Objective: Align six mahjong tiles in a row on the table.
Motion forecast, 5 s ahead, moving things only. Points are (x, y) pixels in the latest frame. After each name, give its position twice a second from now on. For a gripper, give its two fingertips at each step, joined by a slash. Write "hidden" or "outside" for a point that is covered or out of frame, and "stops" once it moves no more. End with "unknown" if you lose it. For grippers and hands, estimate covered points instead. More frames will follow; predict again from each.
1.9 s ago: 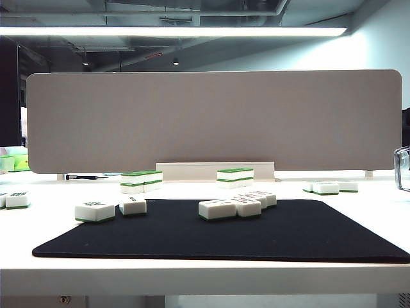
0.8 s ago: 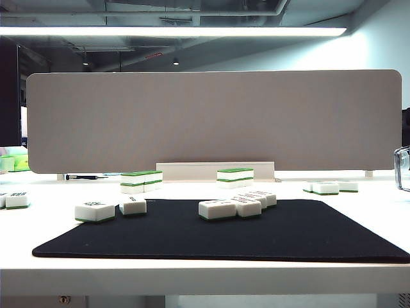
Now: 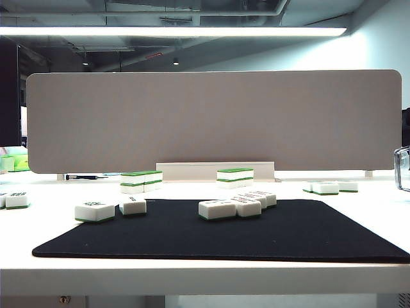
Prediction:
robot's left gripper: outside outside outside outside outside outside outside (50, 20)/(50, 20) (83, 81)/(91, 77) (86, 137)/(106, 134) (69, 172)/(96, 170)

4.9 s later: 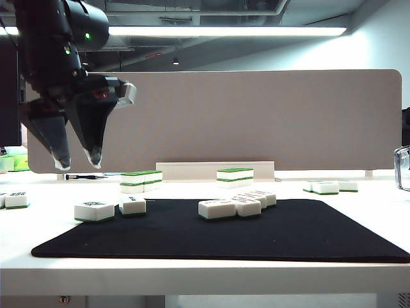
white and green mahjong tile: (95, 212) (95, 212) (95, 212) (96, 212) (116, 211) (148, 212) (149, 212) (144, 215) stops
robot's left gripper: (67, 167)/(95, 165) (76, 192)/(103, 191) (82, 207)/(108, 208) (86, 213)/(102, 214) (112, 210)/(120, 216) (155, 210)/(157, 217) (151, 209)/(146, 219) (151, 209)/(143, 224) (168, 166)/(186, 168) (126, 184)/(161, 187) (118, 201)/(153, 205)

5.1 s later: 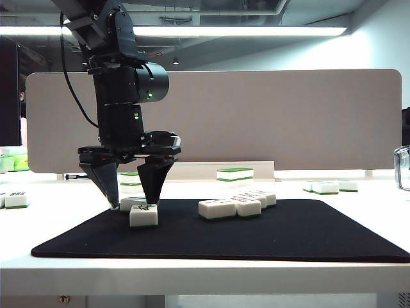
white and green mahjong tile: (138, 205) (151, 195) (167, 201) (166, 212) (163, 214) stops
white and green mahjong tile: (217, 210) (217, 210) (217, 210) (217, 210) (217, 210) (215, 208) (212, 205) (211, 202) (211, 201) (211, 201) (208, 199)
robot's left gripper: (117, 206)/(153, 211) (130, 207)/(148, 210) (163, 204)/(173, 210) (160, 215)/(169, 221) (156, 210)/(168, 220) (201, 186)/(221, 189) (183, 197)/(201, 207) (176, 182)/(194, 194) (199, 184)/(223, 188) (199, 185)/(230, 190) (195, 190)/(226, 194)

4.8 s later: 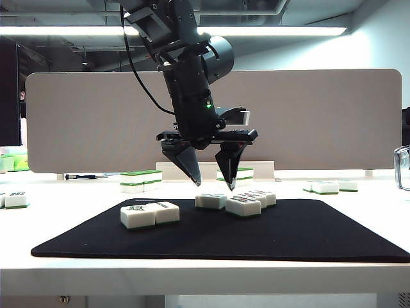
white and green mahjong tile: (211, 201) (205, 196) (199, 190) (192, 184) (185, 194) (188, 196) (188, 202) (187, 208) stops
robot's left gripper: (200, 184)/(231, 188) (195, 193)/(225, 196) (197, 201)/(219, 204) (184, 183)/(205, 186) (174, 194)/(190, 199) (182, 194)/(197, 198) (181, 208)/(195, 213) (180, 207)/(198, 214) (205, 184)/(227, 188) (228, 199)/(252, 205) (235, 208)/(251, 213)

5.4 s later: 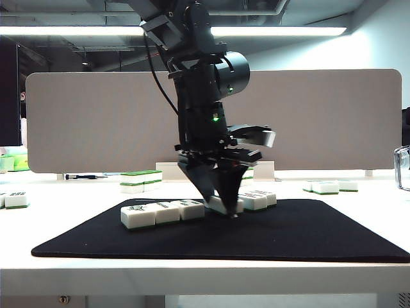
white and green mahjong tile: (225, 205) (212, 206) (206, 207) stops
white and green mahjong tile: (250, 202) (250, 202) (250, 202) (250, 202) (250, 202) (250, 202) (248, 202) (240, 203) (231, 204) stops
white and green mahjong tile: (261, 199) (261, 199) (261, 199) (261, 199) (261, 199) (261, 199) (260, 199) (253, 199) (245, 200) stops
robot's left gripper: (216, 206)/(231, 212) (199, 208)/(214, 215) (187, 208)/(209, 219) (215, 165)/(238, 172) (248, 168)/(267, 172) (253, 173)/(272, 177) (257, 186)/(276, 191) (246, 195)/(264, 202) (244, 178)/(263, 183) (218, 173)/(248, 179) (217, 196)/(247, 204)

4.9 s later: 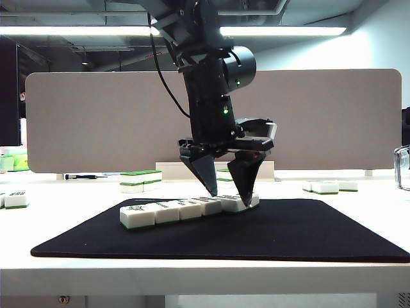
white and green mahjong tile: (231, 204) (224, 204) (218, 203) stops
white and green mahjong tile: (245, 200) (245, 200) (245, 200) (245, 200) (245, 200) (245, 200) (248, 200) (254, 201) stops
robot's left gripper: (217, 194)/(247, 202) (215, 195)/(236, 203) (209, 196)/(226, 202) (214, 180)/(238, 188) (216, 173)/(236, 181) (210, 181)/(230, 190) (213, 185)/(233, 194) (233, 189)/(254, 196) (238, 182)/(274, 194) (242, 199)/(272, 209) (234, 199)/(255, 207)

